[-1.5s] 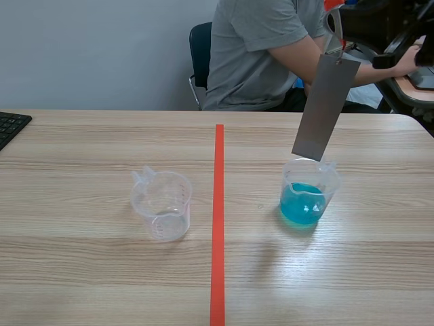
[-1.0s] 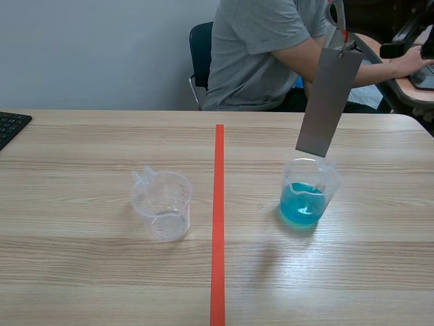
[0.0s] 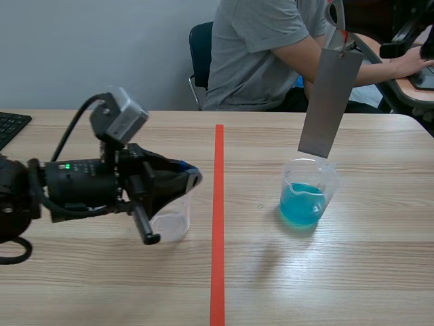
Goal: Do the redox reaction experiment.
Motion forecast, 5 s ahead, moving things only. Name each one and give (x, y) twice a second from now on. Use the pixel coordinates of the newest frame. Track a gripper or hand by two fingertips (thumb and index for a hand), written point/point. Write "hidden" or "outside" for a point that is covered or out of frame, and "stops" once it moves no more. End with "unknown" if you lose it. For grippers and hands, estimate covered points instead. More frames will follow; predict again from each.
metal strip with red tape handle: (331, 94) (331, 94) (331, 94) (331, 94) (331, 94) (331, 94) (330, 93) (330, 92) (328, 91) (326, 90) (288, 96)
robot's left gripper: (196, 172)/(196, 172) (244, 149)/(244, 149) (274, 145)/(274, 145) (276, 147)/(276, 147) (277, 148)/(277, 148) (270, 144)/(270, 144) (117, 166)/(117, 166) outside outside outside outside
robot's right gripper: (332, 12)/(333, 11) (332, 11)/(333, 10) (332, 11)/(333, 10) (332, 11)/(333, 10) (332, 11)/(333, 10) (331, 11)/(333, 10) (331, 11)/(332, 10) (331, 11)/(332, 10) (331, 11)/(332, 10) (331, 10)/(332, 9) outside

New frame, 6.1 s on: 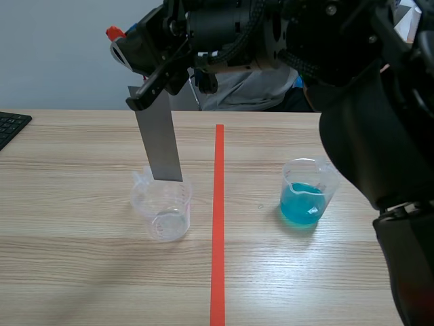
metal strip with red tape handle: (153, 123) (147, 125) (147, 134) (150, 163) (159, 172) (158, 172) (151, 189) (140, 216) stops
robot's left gripper: outside outside outside outside outside outside outside outside outside outside outside/(22, 203)
robot's right gripper: (119, 51)/(121, 49) (114, 56)/(115, 55) (116, 62)/(118, 61) (129, 117)/(130, 115) (136, 126)/(137, 124) (127, 139)/(145, 113) (62, 198)/(98, 137) (16, 179)/(71, 116) (164, 145)/(217, 102) (242, 186)/(301, 130) (296, 194)/(355, 140)

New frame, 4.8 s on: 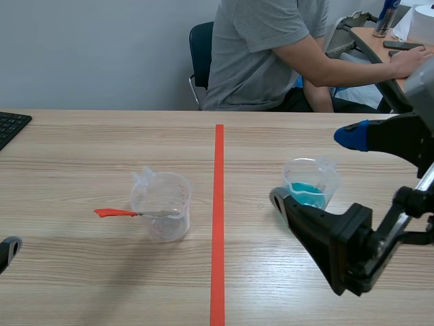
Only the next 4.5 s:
human hand: (422, 48)/(433, 53) (423, 48)/(433, 53) (423, 48)/(433, 54) (423, 48)/(433, 54) (415, 44)/(427, 48) (375, 25)/(389, 19) (161, 68)/(116, 100) (120, 59)/(92, 84) (58, 125)/(16, 123) (37, 140)/(1, 134)
robot's left gripper: outside/(7, 240) outside/(40, 187) outside/(39, 233) outside/(38, 243) outside/(38, 243) outside/(38, 243) outside/(38, 243) outside/(38, 242) outside/(38, 243) outside/(31, 229)
robot's right gripper: (277, 196)/(334, 142) (297, 192)/(356, 140) (297, 190)/(356, 139) (290, 181)/(351, 127) (291, 186)/(351, 132) stops

